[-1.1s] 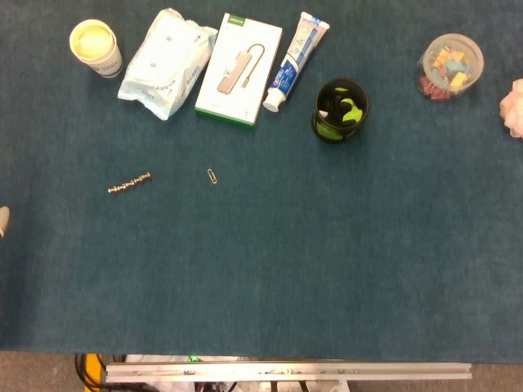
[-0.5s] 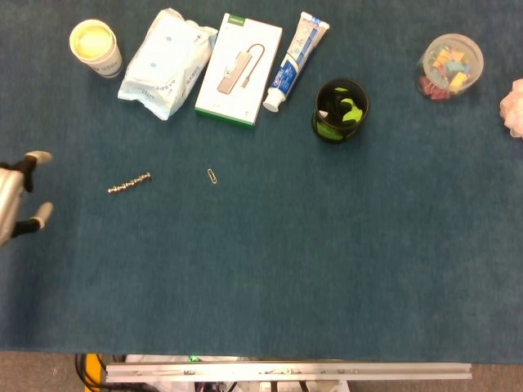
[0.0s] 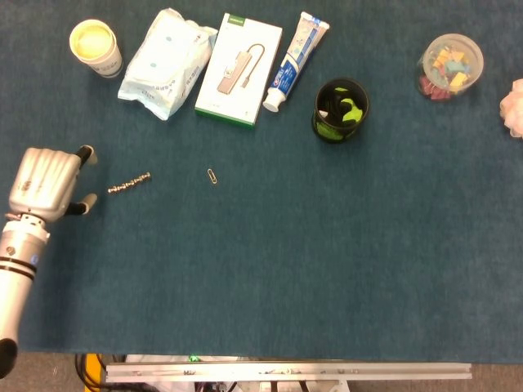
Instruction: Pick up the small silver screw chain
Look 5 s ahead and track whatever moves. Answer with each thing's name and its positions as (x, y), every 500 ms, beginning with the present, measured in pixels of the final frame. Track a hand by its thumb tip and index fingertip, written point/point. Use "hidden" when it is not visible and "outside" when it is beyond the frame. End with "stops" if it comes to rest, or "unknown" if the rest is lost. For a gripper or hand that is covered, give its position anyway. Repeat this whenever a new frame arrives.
small silver screw chain: (129, 184) (129, 184) (129, 183) (129, 181) (128, 177) (128, 176) (128, 176) (128, 176) (129, 172) (126, 164) (127, 161)
silver robot hand: (94, 197)/(94, 160) (110, 199)/(110, 163) (114, 196)/(115, 158) (114, 191)/(114, 154) (111, 188)/(109, 156) (113, 185)/(109, 167) (111, 183)/(109, 169) (111, 183)/(108, 171) (112, 180)/(108, 171) (112, 175)/(108, 167) (117, 172)/(112, 164)

